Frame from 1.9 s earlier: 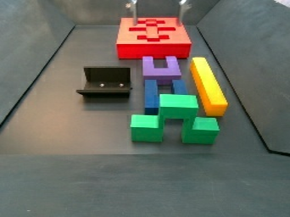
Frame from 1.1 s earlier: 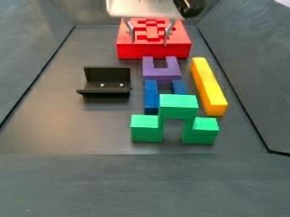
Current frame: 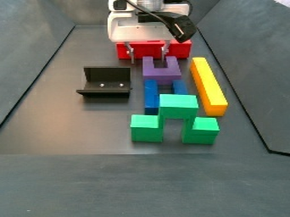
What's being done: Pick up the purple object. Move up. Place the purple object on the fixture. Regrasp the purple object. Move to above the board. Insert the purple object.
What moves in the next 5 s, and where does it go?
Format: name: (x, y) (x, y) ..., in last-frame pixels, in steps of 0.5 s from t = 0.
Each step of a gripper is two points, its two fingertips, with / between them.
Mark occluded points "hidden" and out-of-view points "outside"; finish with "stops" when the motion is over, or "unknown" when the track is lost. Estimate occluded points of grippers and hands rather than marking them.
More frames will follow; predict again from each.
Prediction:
purple U-shaped block: (161, 71) (162, 70) (163, 70) (163, 70) (161, 72) (162, 62) (163, 57) (140, 46) (120, 37) (109, 40) (107, 48)
gripper: (133, 61)/(159, 60) (134, 63)/(160, 63) (141, 63)/(153, 63) (142, 63)/(154, 63) (141, 64)/(153, 64) (141, 54)/(153, 54) (141, 48)/(154, 48) (122, 35)/(135, 37) (101, 18)/(115, 22) (86, 22)/(102, 25) (86, 31)/(101, 33)

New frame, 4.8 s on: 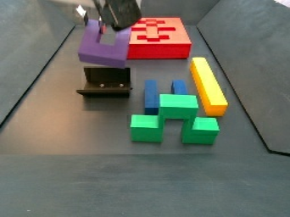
purple U-shaped block: (105, 46) (107, 53) (103, 57) (96, 56) (97, 60) (99, 66) (99, 68) (98, 70) stops
gripper: (85, 28)/(100, 31) (87, 36)/(102, 36) (78, 40)/(94, 41) (71, 37)/(87, 39) (75, 44)/(90, 45) (78, 51)/(93, 52) (70, 39)/(102, 40) (74, 35)/(104, 33) (77, 32)/(107, 30) (74, 19)/(104, 24) (68, 21)/(99, 27)

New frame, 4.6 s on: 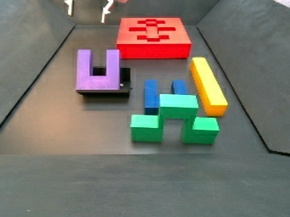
purple U-shaped block: (98, 71) (98, 71) (98, 71) (98, 71) (98, 71) (98, 71) (98, 71) (98, 71) (97, 70) (92, 52) (85, 25)
gripper: (71, 15)/(101, 23) (69, 25)/(101, 31) (64, 45)/(98, 48) (61, 59)/(95, 60) (62, 61)/(96, 63) (65, 63)/(98, 65) (75, 64)/(90, 64) (76, 64)/(91, 64) (74, 64)/(89, 64) (71, 55)/(86, 56) outside

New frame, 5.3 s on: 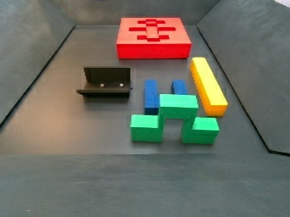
gripper: outside outside outside outside outside outside outside (134, 3)/(145, 3) stops

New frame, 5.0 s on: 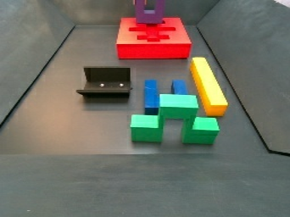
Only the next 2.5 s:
purple U-shaped block: (150, 9) (151, 3) (150, 2) (150, 5) (151, 10) (152, 16)
gripper: (133, 2)/(143, 3) outside outside outside (138, 2)/(148, 3) (137, 13)/(146, 13)

